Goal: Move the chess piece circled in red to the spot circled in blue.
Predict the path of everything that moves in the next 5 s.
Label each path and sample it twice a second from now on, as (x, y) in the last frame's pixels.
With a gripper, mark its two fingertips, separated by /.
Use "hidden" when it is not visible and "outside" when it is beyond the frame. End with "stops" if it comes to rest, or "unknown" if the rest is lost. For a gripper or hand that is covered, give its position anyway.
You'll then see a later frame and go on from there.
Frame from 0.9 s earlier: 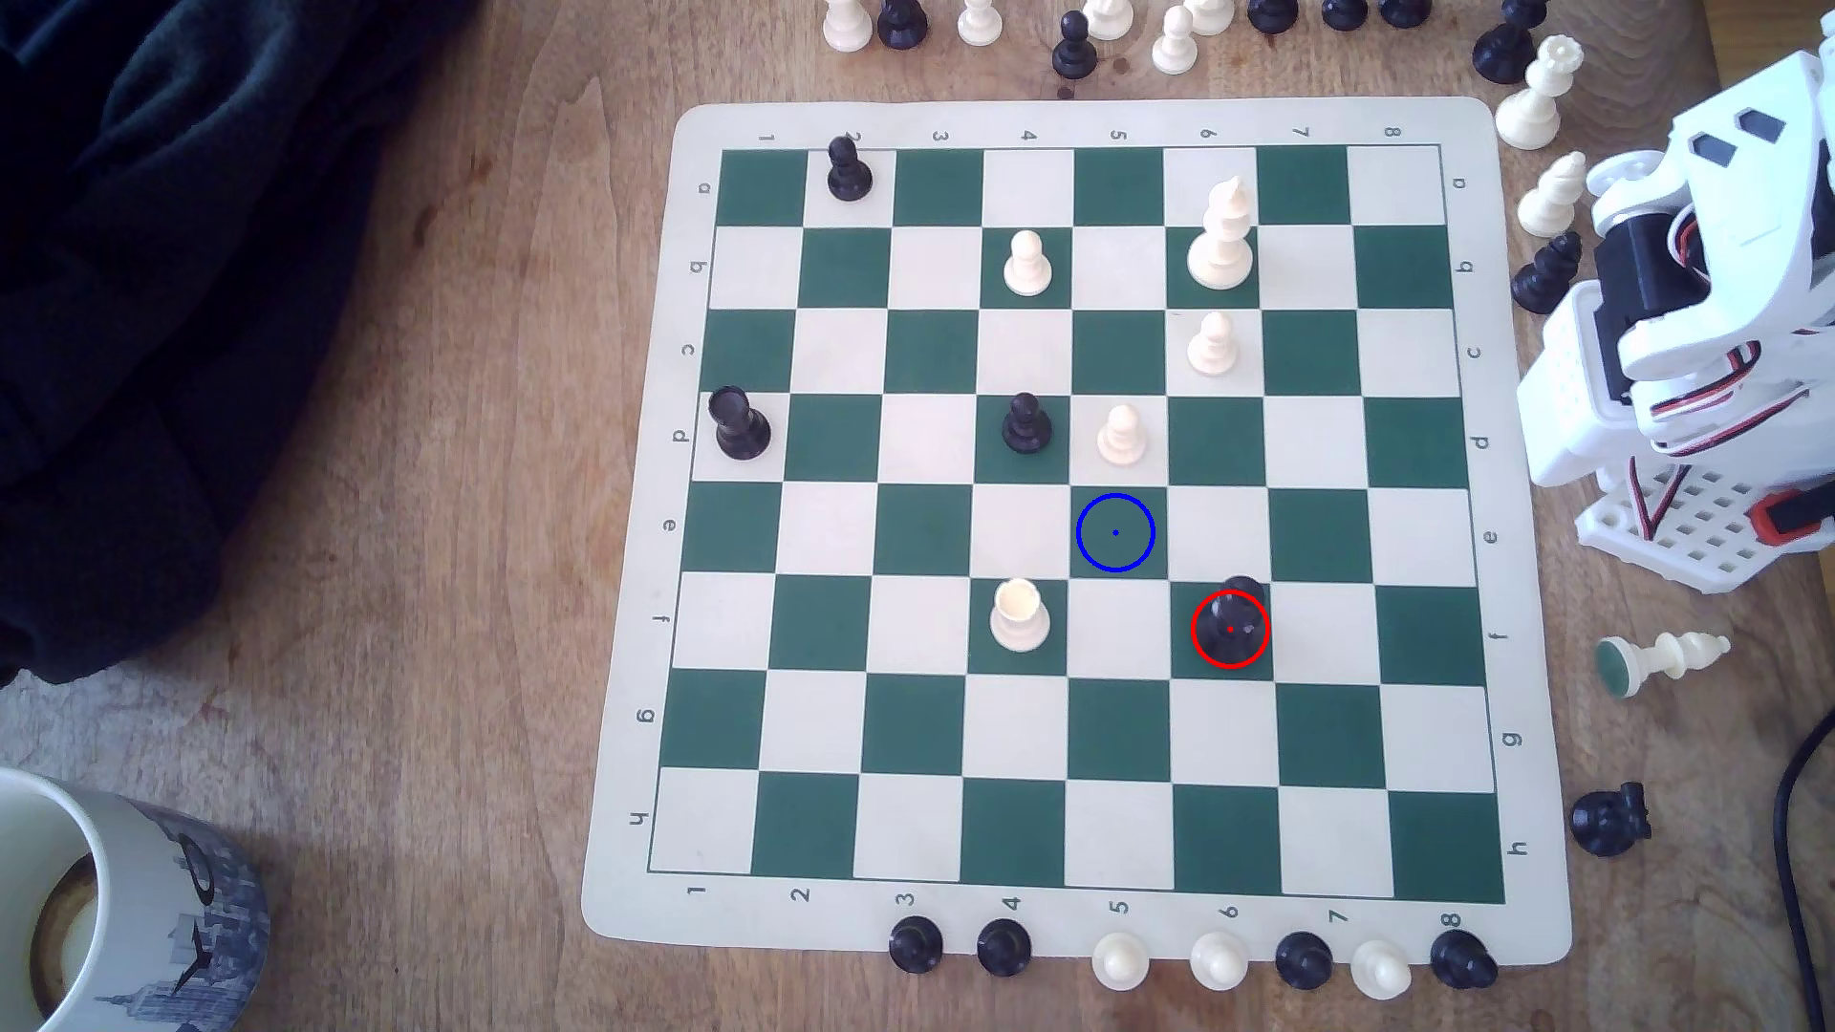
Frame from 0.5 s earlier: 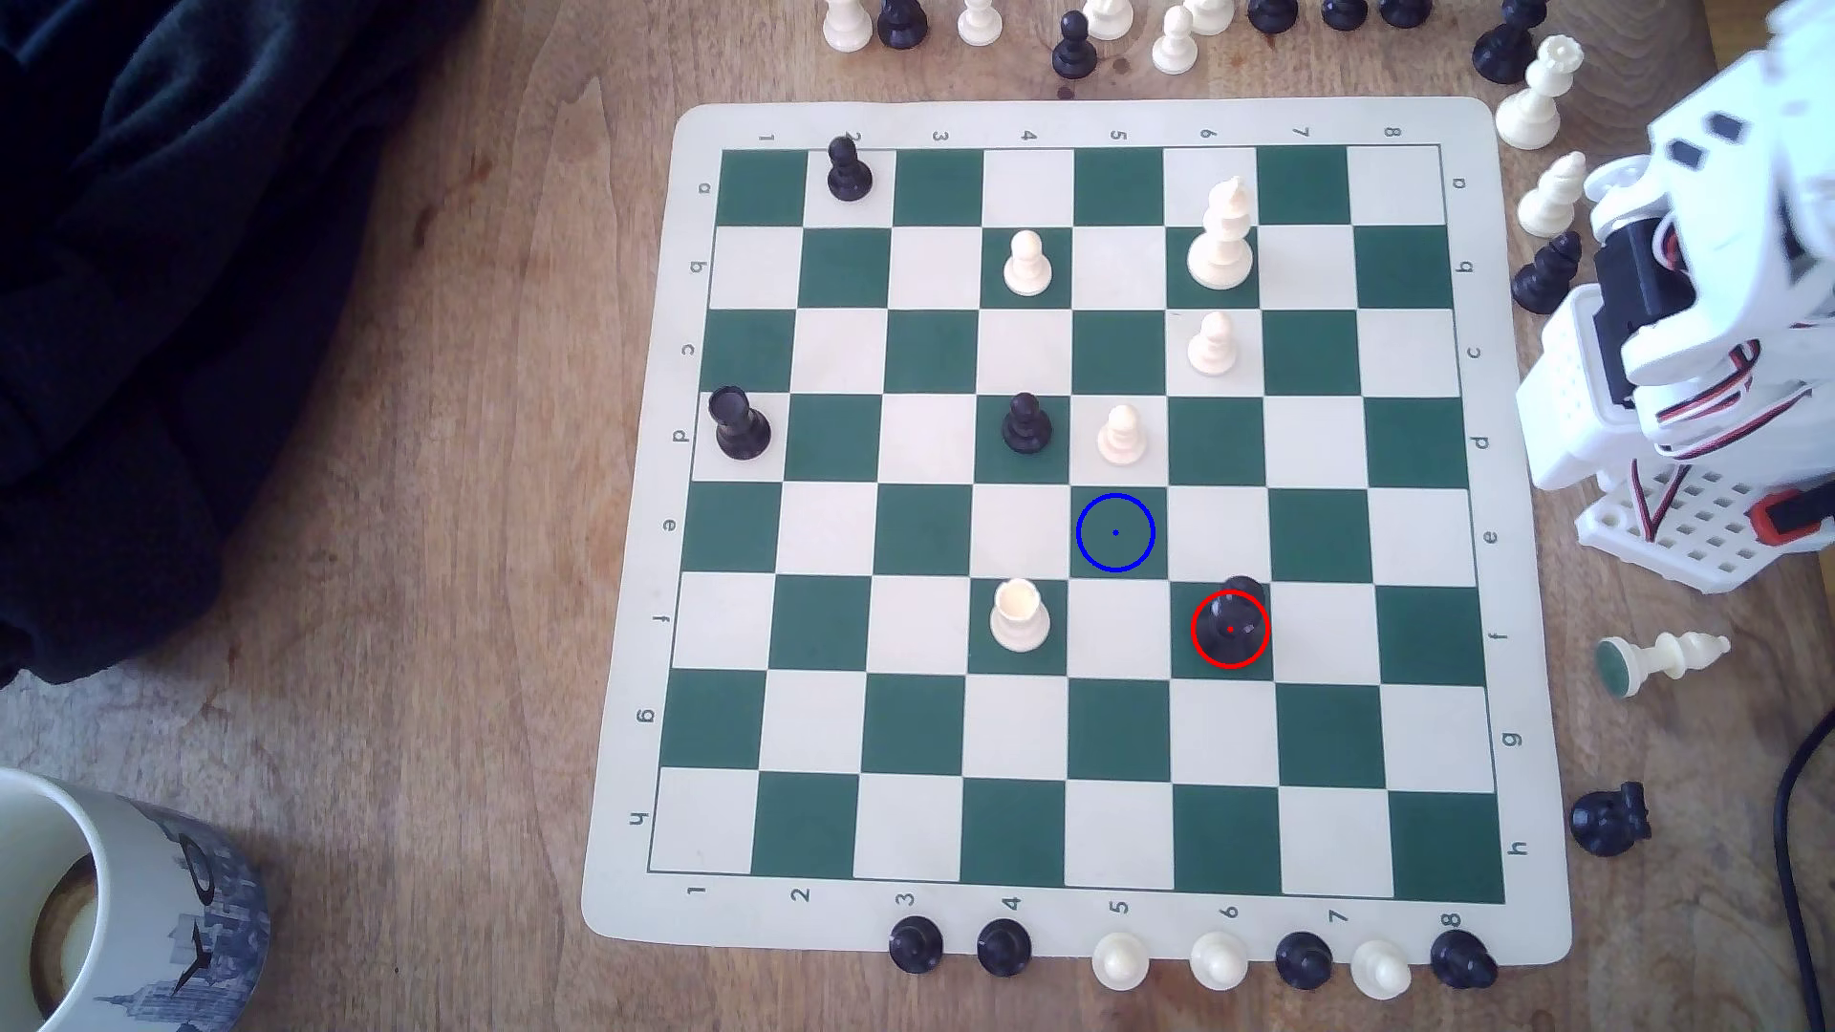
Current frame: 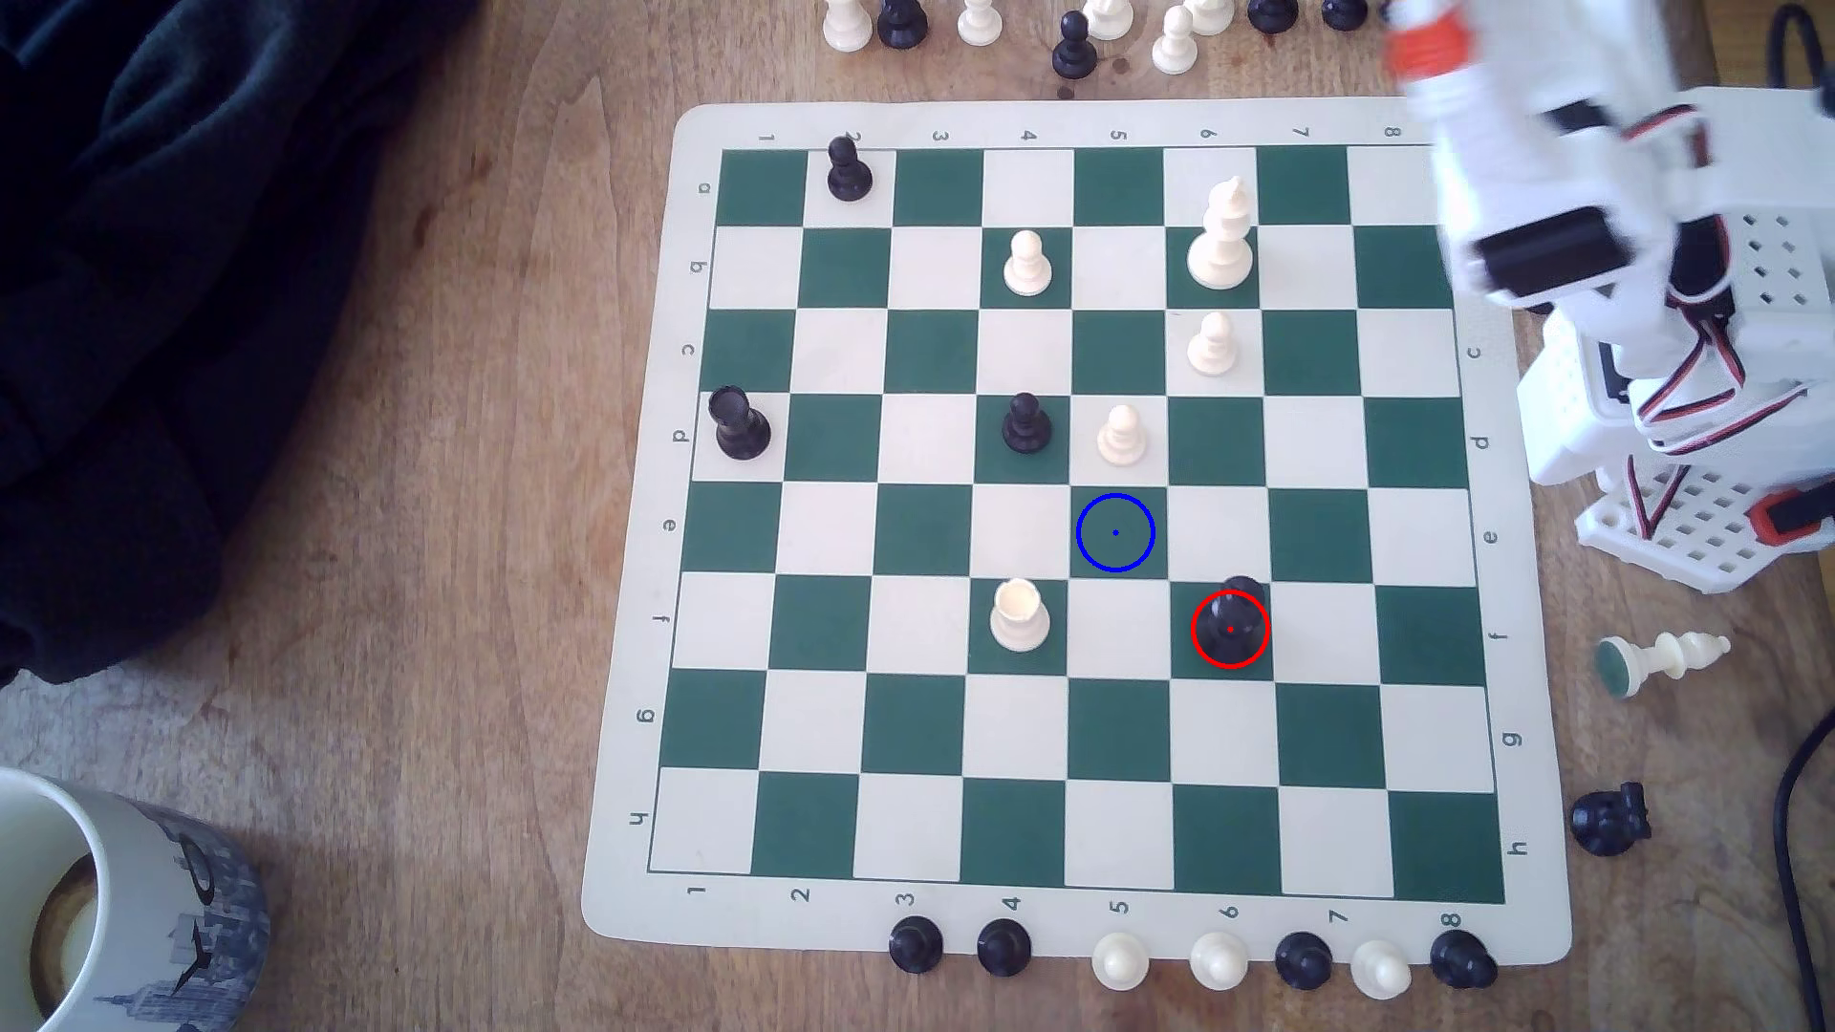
black chess king: (1233, 619) (1233, 619) (1233, 619) (1233, 619) (1233, 619) (1233, 619) (1233, 619) (1231, 619) (1206, 613) (1160, 584) (1122, 536)
gripper: (1377, 47)/(1377, 46) (1172, 269)/(1170, 246) (1208, 424)/(1189, 363) (1249, 527)/(1220, 453) (1296, 577)/(1258, 506) (1278, 597)/(1244, 532) (1248, 617)/(1219, 564) (1239, 620)/(1220, 586) (1262, 630)/(1246, 603) (1178, 577)/(1167, 551) (1128, 529)/(1120, 504)

